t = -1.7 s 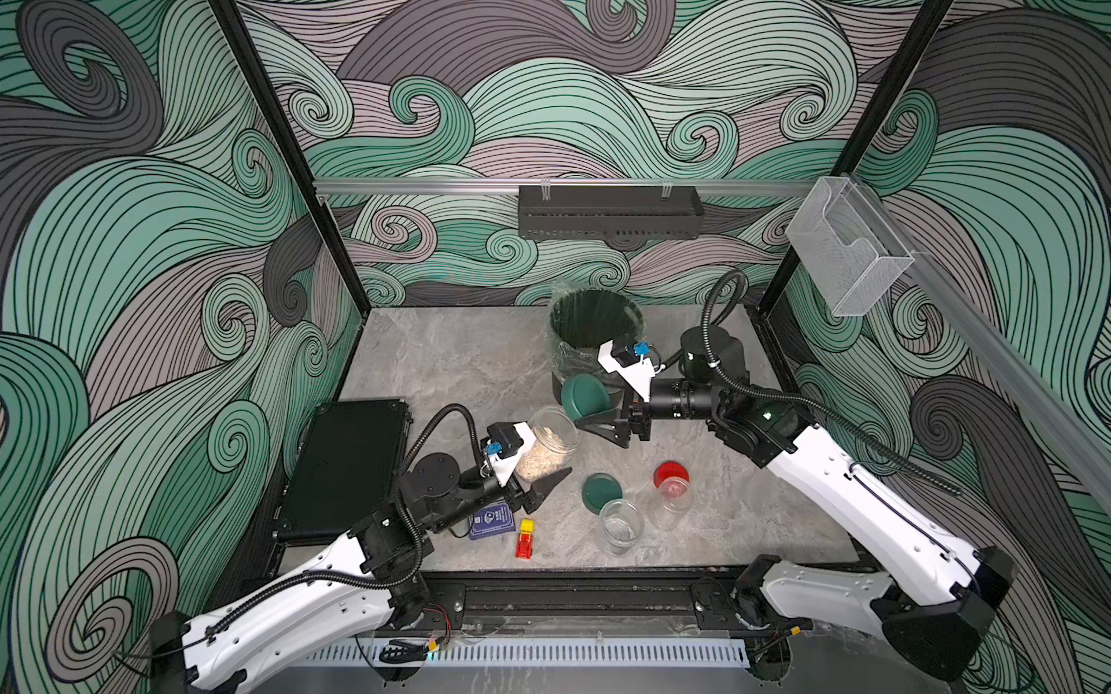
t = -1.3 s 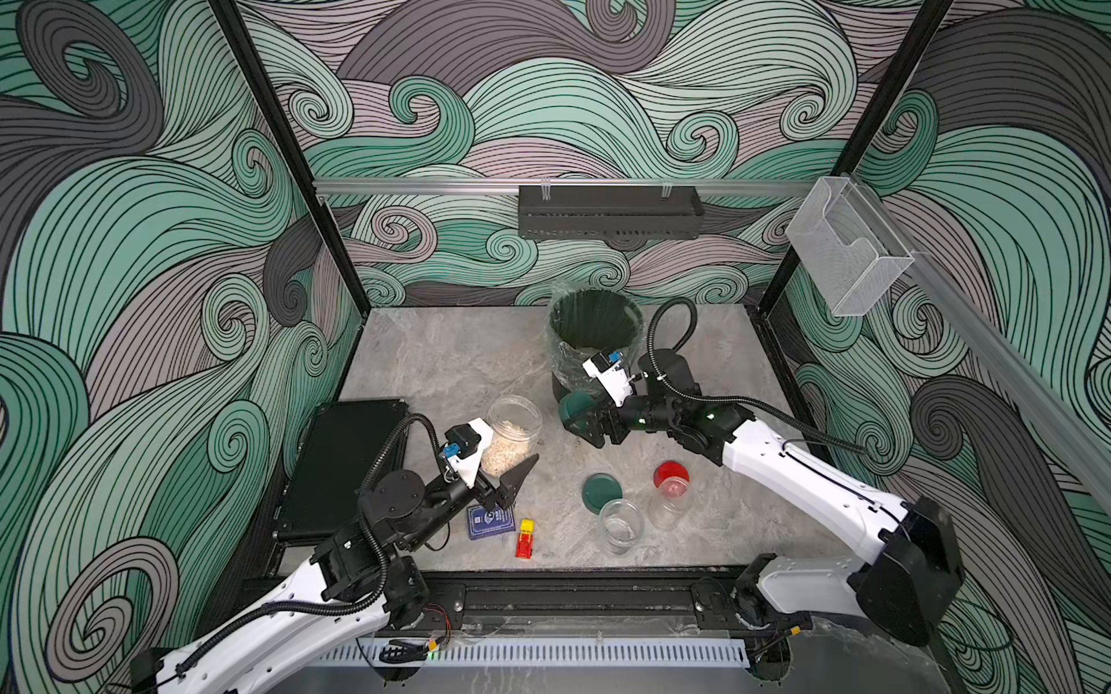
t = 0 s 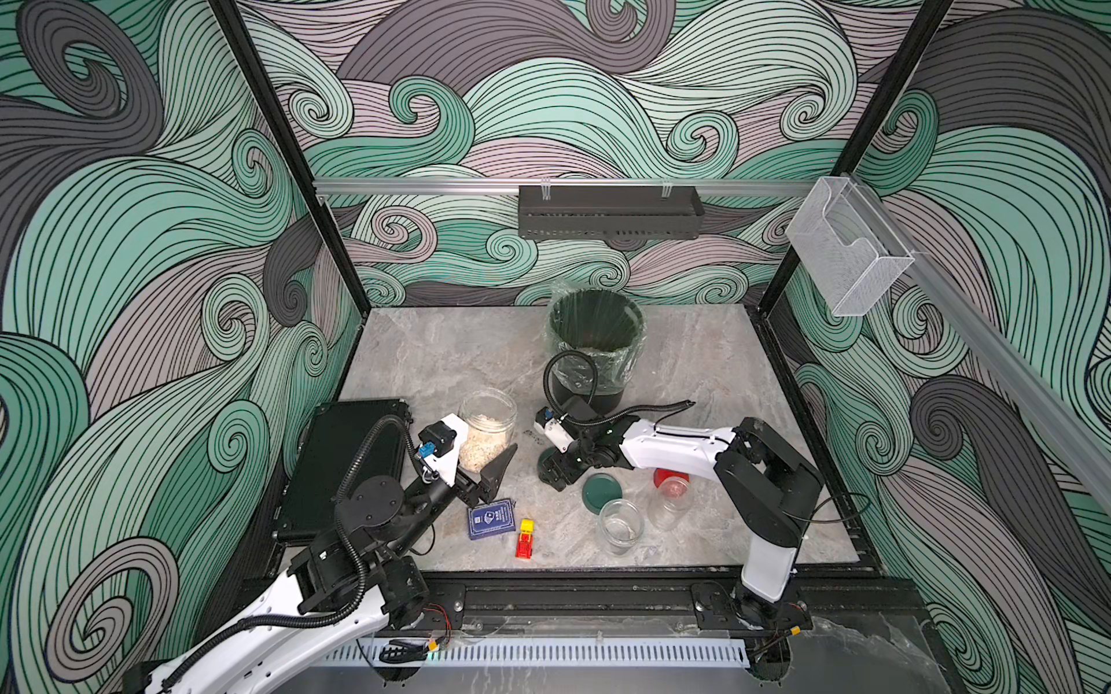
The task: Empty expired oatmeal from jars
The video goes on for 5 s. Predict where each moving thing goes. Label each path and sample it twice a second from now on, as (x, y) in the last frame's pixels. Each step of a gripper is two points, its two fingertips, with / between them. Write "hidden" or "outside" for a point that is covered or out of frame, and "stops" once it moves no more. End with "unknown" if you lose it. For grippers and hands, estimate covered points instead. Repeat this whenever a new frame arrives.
clear oatmeal jar: (484, 430) (507, 427) (530, 423) (552, 418) (563, 415) (566, 413) (564, 404) (588, 363) (586, 358) (583, 353) (582, 348)
robot's left gripper: (476, 414)/(516, 443) (476, 414)/(517, 443) (517, 408)/(553, 442) (550, 403)/(581, 443) (561, 404)/(589, 446) (562, 403)/(590, 445) (552, 379)/(589, 426) (556, 364)/(596, 413) (566, 344)/(608, 394) (569, 329)/(611, 375) (565, 325)/(604, 366)
robot's right gripper: (542, 477)/(567, 454) (542, 480)/(572, 454) (568, 466)/(595, 430) (574, 432)/(594, 398) (554, 417)/(572, 391) (550, 411)/(565, 390) (555, 390)/(574, 383) (584, 334)/(597, 343) (586, 324)/(593, 339) (582, 319)/(586, 336) (577, 315)/(581, 332)

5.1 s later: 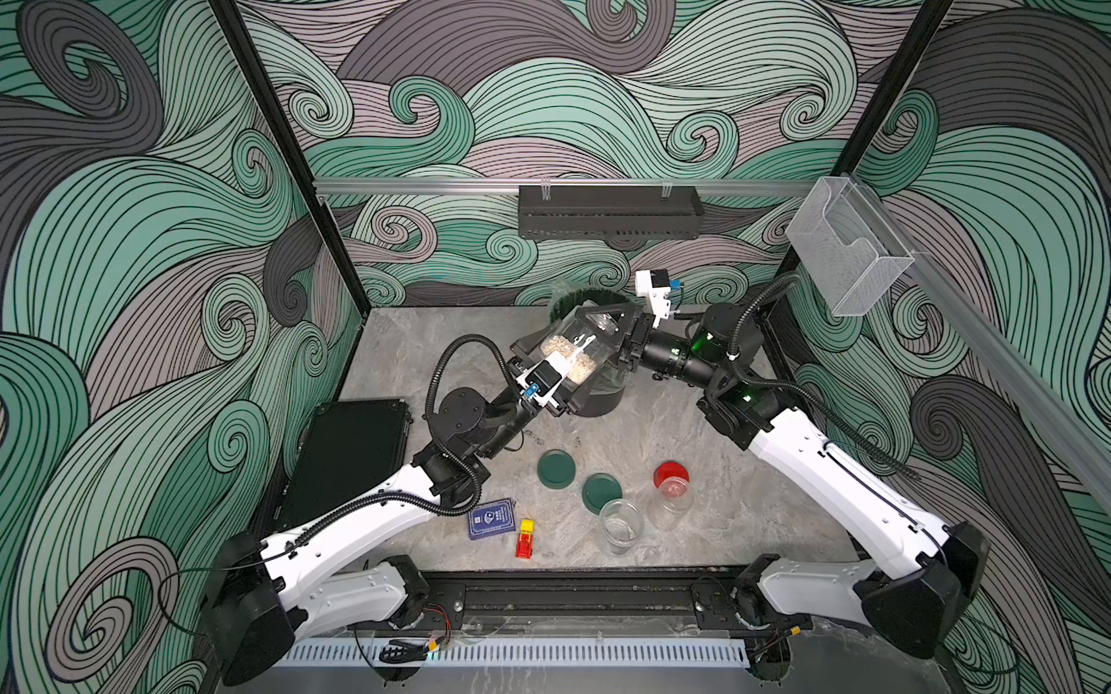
clear oatmeal jar: (581, 347) (581, 340) (581, 340) (581, 340) (581, 337) (581, 334) (586, 330) (591, 334) (591, 331) (590, 326) (581, 323)
robot's left gripper: (564, 325)/(603, 366) (558, 324)/(602, 370) (559, 326)/(598, 368) (559, 325)/(601, 373) (559, 322)/(597, 363) (561, 318)/(598, 360) (563, 314)/(601, 354) (567, 316)/(604, 354) (569, 315)/(605, 351) (561, 315)/(598, 348) (553, 316)/(590, 345)
robot's right gripper: (576, 314)/(579, 331) (579, 306)/(582, 326) (580, 306)/(582, 327) (580, 306)/(581, 326) (580, 302)/(580, 323) (582, 298)/(580, 320) (584, 294)/(583, 318) (585, 301)/(587, 325) (591, 298)/(593, 323) (599, 305)/(603, 328) (623, 323)/(631, 340)

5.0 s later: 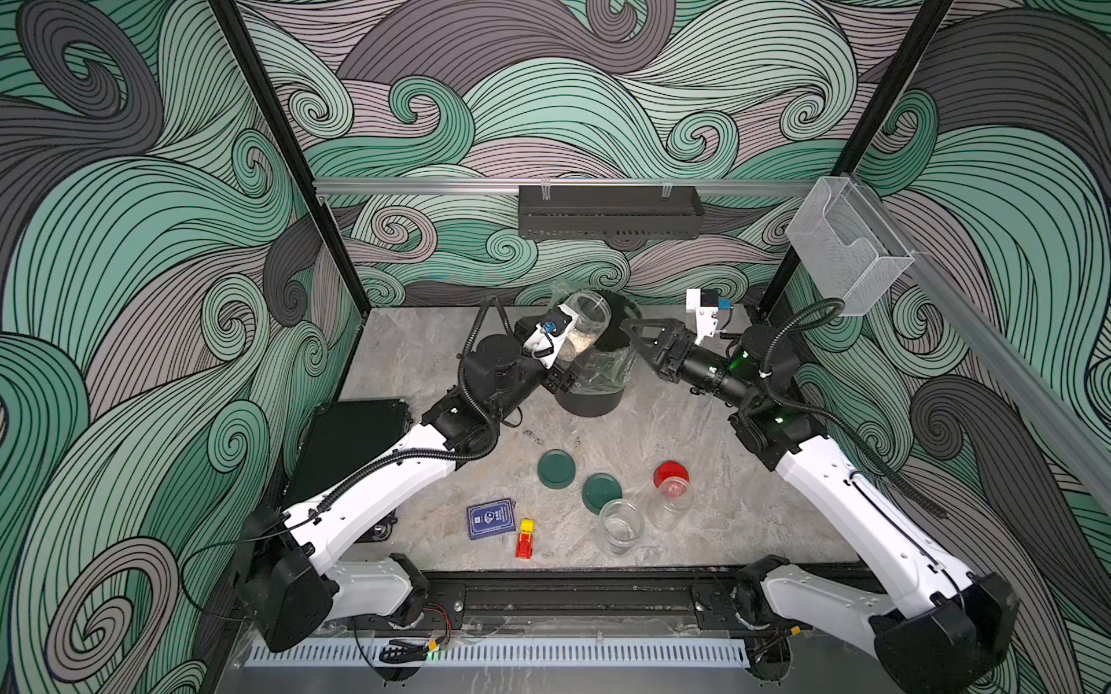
clear oatmeal jar: (581, 323) (594, 314) (599, 311) (601, 307) (597, 304) (596, 304) (592, 303) (583, 304) stops
robot's left gripper: (553, 316)/(590, 345) (566, 302)/(603, 330) (575, 301)/(608, 328) (579, 297)/(612, 323) (579, 294)/(612, 319) (579, 299)/(612, 322) (576, 296)/(610, 318) (565, 308)/(601, 325) (561, 312)/(599, 323) stops
robot's right gripper: (623, 323)/(631, 340) (645, 317)/(663, 330) stops

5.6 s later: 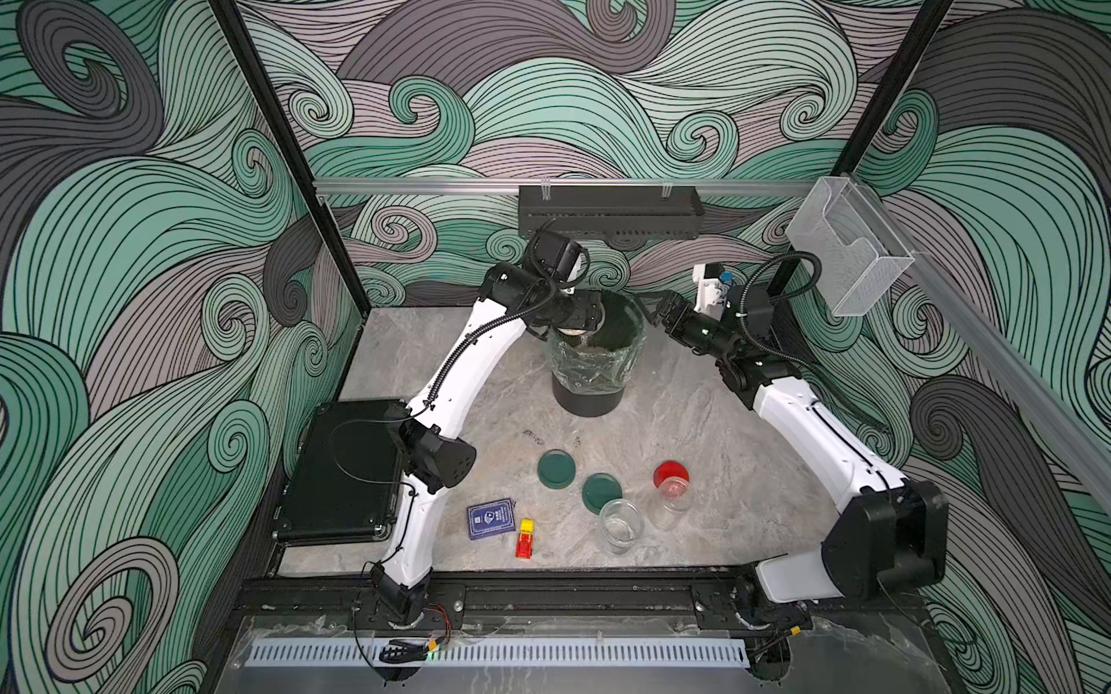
clear oatmeal jar: (576, 304) (576, 304) (576, 304) (571, 303) (563, 301) (558, 303) (563, 315) (573, 322) (583, 328) (579, 318) (578, 314)
robot's left gripper: (559, 315)/(599, 317) (558, 314)/(598, 317) (557, 313)/(596, 317) (556, 313)/(596, 316) (551, 313)/(591, 315) (545, 321)/(582, 312) (550, 332)/(588, 331) (553, 317)/(591, 331) (556, 328)/(590, 347) (553, 317)/(591, 332) (552, 312)/(590, 328)
robot's right gripper: (636, 296)/(657, 311) (623, 297)/(644, 309) (621, 305)/(638, 315) (614, 318)/(629, 327) (608, 329)/(626, 334) (625, 322)/(652, 313) (626, 326)/(653, 316) (624, 330)/(650, 322) stops

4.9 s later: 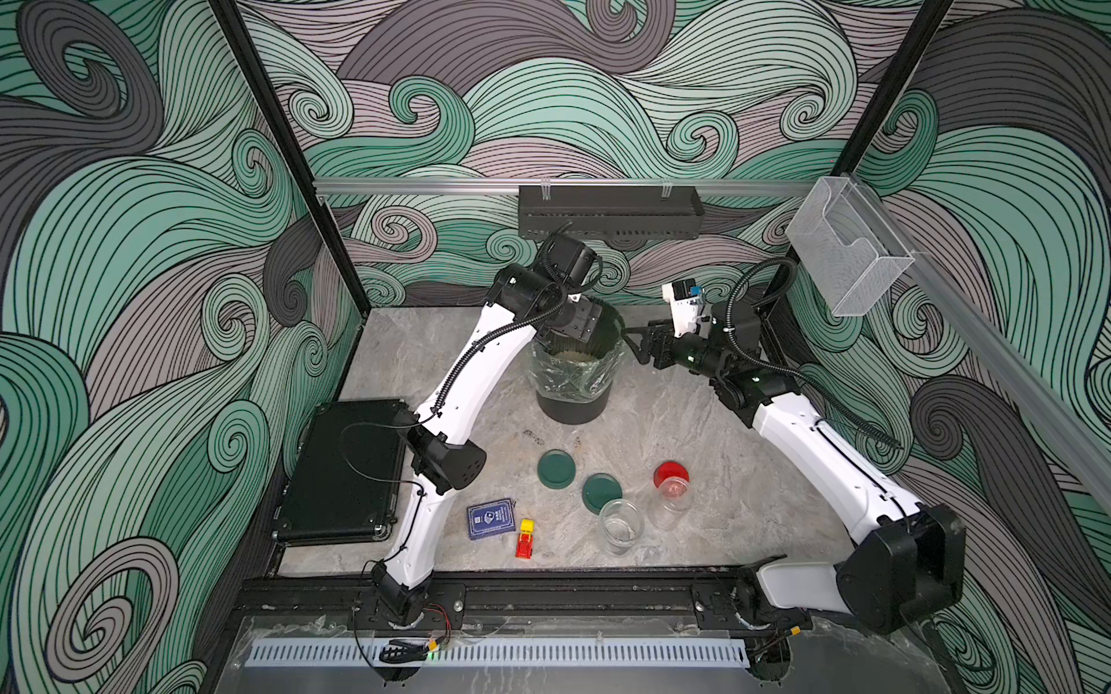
robot's left gripper: (551, 310)/(590, 325) (557, 328)/(592, 344) (553, 311)/(592, 324) (557, 312)/(595, 322) (559, 310)/(597, 319) (561, 309)/(599, 316) (561, 307)/(599, 313) (561, 307)/(598, 310) (562, 305)/(597, 303) (562, 301)/(600, 291) (551, 292)/(588, 278)
robot's right gripper: (622, 332)/(648, 325) (622, 332)/(648, 323) (617, 355)/(643, 311) (601, 347)/(618, 299) (579, 340)/(595, 293) (568, 330)/(588, 283) (567, 326)/(586, 285) stops

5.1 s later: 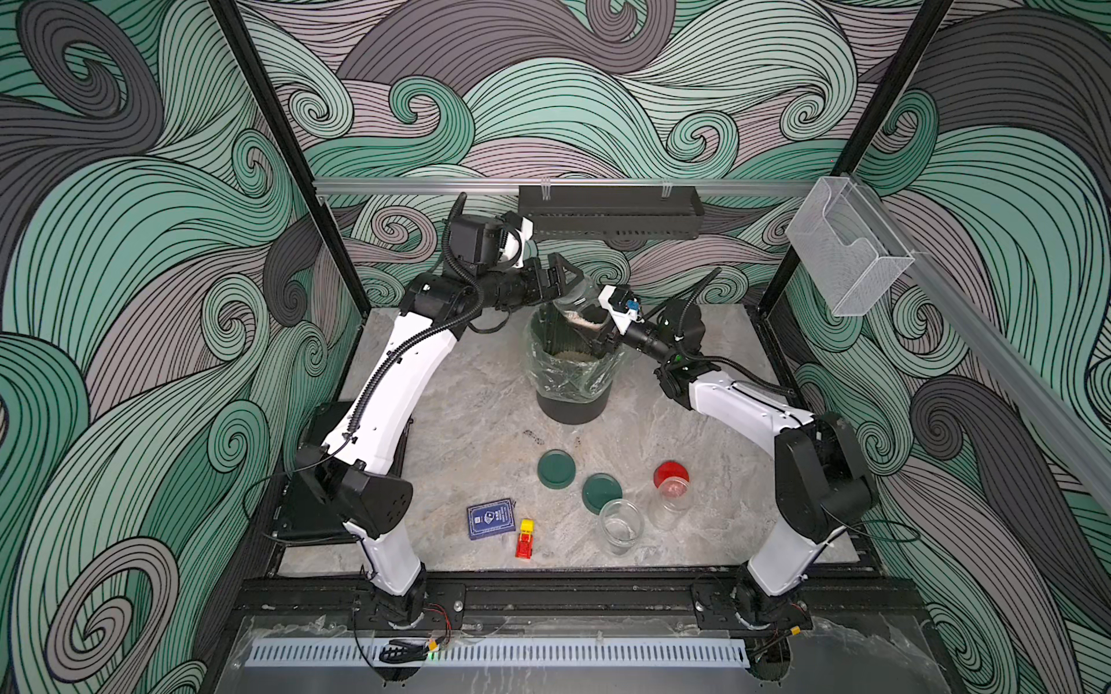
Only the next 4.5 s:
clear oatmeal jar: (581, 304) (586, 298) (589, 293) (600, 286) (604, 286) (600, 290) (588, 299) (581, 303) stops
robot's left gripper: (543, 289)/(581, 276) (519, 307)/(559, 296) (509, 329)/(549, 321) (506, 339)/(546, 333) stops
robot's right gripper: (570, 320)/(592, 286) (571, 309)/(597, 283) (572, 298)/(599, 280) (582, 280)/(607, 275) (588, 276)/(607, 283) (580, 285)/(604, 285) (561, 312)/(589, 288) (563, 308)/(590, 281) (563, 321)/(589, 295) (562, 321)/(587, 294)

